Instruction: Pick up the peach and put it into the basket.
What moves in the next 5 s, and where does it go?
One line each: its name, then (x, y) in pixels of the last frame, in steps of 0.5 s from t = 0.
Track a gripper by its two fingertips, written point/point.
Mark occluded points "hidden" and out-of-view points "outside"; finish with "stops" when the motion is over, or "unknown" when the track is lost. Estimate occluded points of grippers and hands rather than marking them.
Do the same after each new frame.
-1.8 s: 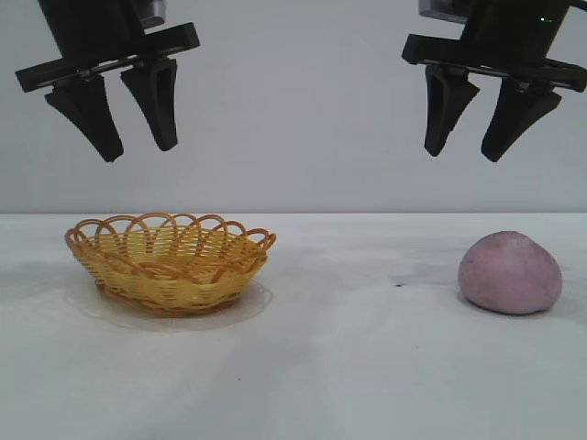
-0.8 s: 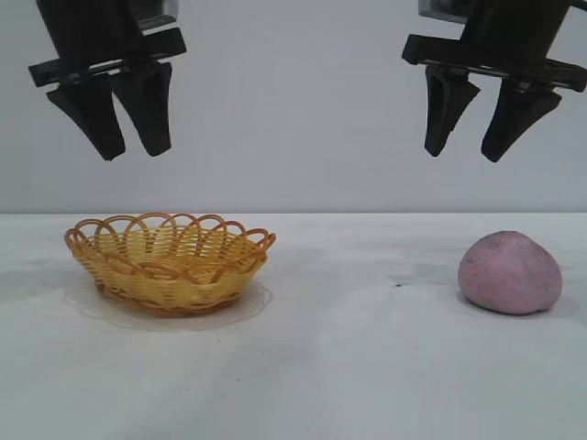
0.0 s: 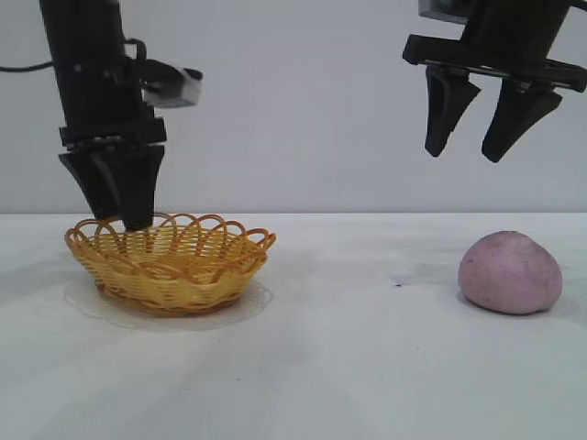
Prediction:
yellow wicker basket: (170, 264) (174, 254) (219, 240) (281, 235) (291, 259) stops
left gripper: (108, 221)/(138, 227) (109, 222)/(124, 226) (134, 221)/(144, 221) (172, 230)/(185, 225) (185, 259)/(198, 252) (162, 256)/(237, 220) (90, 171)/(159, 164) (33, 150)/(95, 158) outside outside outside

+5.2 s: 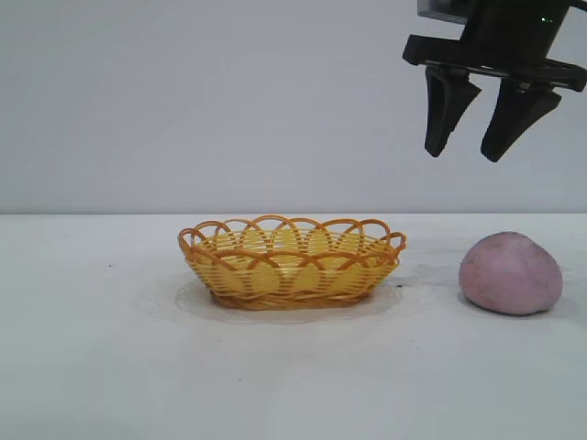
pink peach: (510, 274) (510, 274) (510, 274) (510, 274) (510, 274) (510, 273) (511, 266) (473, 135) (325, 128) (296, 231) (291, 251)
right gripper: (433, 154)/(492, 159) (437, 157)/(496, 162) (440, 159)/(498, 163) (462, 141)/(522, 146) (486, 154)/(552, 163) (483, 232)/(542, 234) (502, 253)/(527, 237) (467, 116)/(501, 99) (322, 107)/(352, 93) (289, 216)/(318, 206) (269, 213)/(334, 222)

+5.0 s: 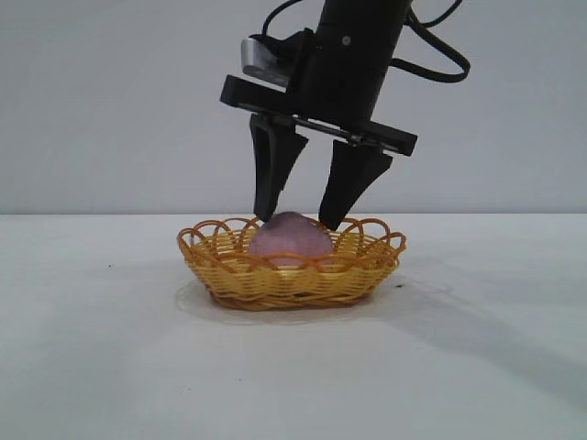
right gripper: (263, 219)/(328, 227) (336, 150)/(397, 159) outside outside outside outside outside outside outside outside outside

